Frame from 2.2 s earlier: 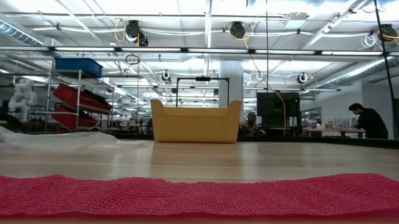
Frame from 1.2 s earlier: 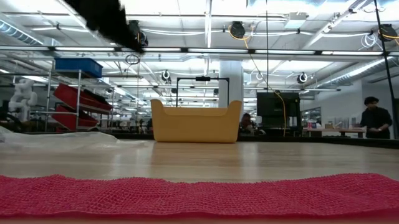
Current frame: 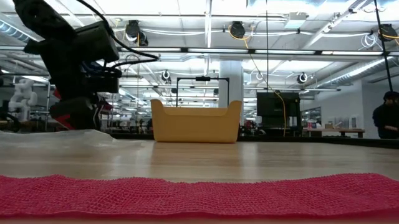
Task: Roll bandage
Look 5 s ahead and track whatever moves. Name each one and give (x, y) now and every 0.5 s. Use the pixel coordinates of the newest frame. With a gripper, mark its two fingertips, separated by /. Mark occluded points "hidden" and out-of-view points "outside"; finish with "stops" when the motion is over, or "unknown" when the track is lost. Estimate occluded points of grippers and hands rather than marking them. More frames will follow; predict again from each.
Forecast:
clear plastic zip bag: (55, 139) (53, 142) (53, 144) (53, 145) (55, 147) (51, 150) (44, 153) stops
robot's left gripper: (97, 140)/(94, 144) (104, 141)/(97, 142) (113, 130)/(107, 133) (105, 150)/(97, 153) (119, 138)/(108, 136) (88, 150)/(78, 148) (66, 133)/(49, 129) (21, 147)/(15, 150) (78, 130)/(67, 133) (91, 113)/(81, 114) (101, 95)/(89, 91)

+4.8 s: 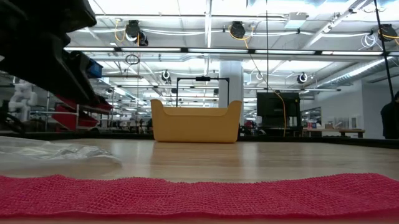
clear plastic zip bag: (42, 152) (42, 152) (42, 152) (42, 152) (42, 152) (42, 152) (42, 152) (42, 152) (44, 152) (49, 150) (52, 148)
green bandage roll: hidden hidden (214, 111) (216, 126) (223, 133) (226, 135) stops
robot's left gripper: (95, 103)/(83, 101) (101, 95)/(89, 91) (104, 91)/(92, 86) (106, 88)/(95, 81) (105, 85)/(94, 78) (96, 81)/(81, 73) (96, 81)/(81, 72) (3, 104)/outside outside (13, 158)/outside (5, 129)/outside
robot's right gripper: outside (242, 48)/(243, 48) (224, 101)/(224, 100) (221, 118)/(221, 117) (231, 132)/(231, 127) (253, 108)/(252, 105) (255, 95)/(254, 93) (246, 64)/(243, 67) (220, 11)/(218, 22) (189, 16)/(189, 28) (153, 20)/(155, 31)

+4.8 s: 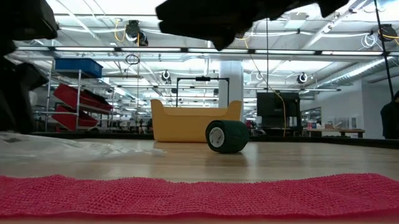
clear plastic zip bag: (53, 148) (49, 148) (46, 148) (46, 147) (46, 148) (46, 148) (46, 148) (46, 148) (50, 136) (52, 116) (49, 83)
robot's left gripper: (33, 130)/(10, 126) outside outside outside (76, 79)/(68, 72) (115, 118)/(105, 120) (121, 140)/(121, 156) (114, 150)/(114, 161) (110, 156)/(110, 157) (105, 94)/(105, 94) outside
robot's right gripper: (161, 12)/(162, 25) (153, 20)/(153, 31) (144, 51)/(145, 58) (115, 130)/(119, 123) (141, 138)/(141, 125) (174, 149)/(171, 136) (179, 118)/(176, 107) (180, 118)/(177, 107) (180, 118)/(176, 107) (174, 115)/(172, 104) (115, 62)/(118, 56)

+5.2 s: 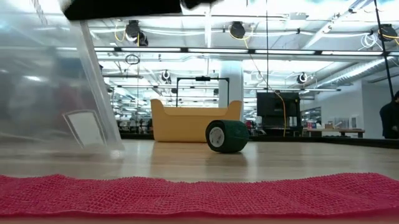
clear plastic zip bag: (50, 81) (64, 76) (70, 67) (78, 69) (86, 71) (93, 72) (99, 72) (99, 72) (93, 71) stops
robot's right gripper: (78, 6)/(88, 7) outside outside outside outside outside outside outside outside outside outside

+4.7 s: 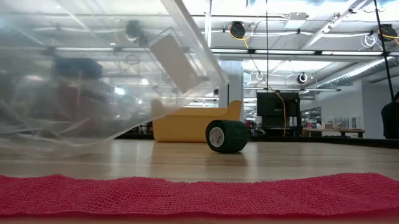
clear plastic zip bag: (92, 70) (92, 70) (92, 70) (92, 71) (89, 71) (84, 63) (80, 40) (72, 19) (66, 24) (64, 32) (68, 39)

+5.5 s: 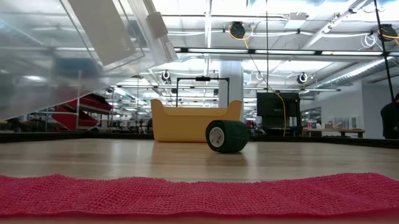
clear plastic zip bag: (72, 47) (72, 47) (72, 48) (71, 51) (69, 55) (67, 59) (63, 59) (60, 57) (61, 57) (63, 56) (58, 57)

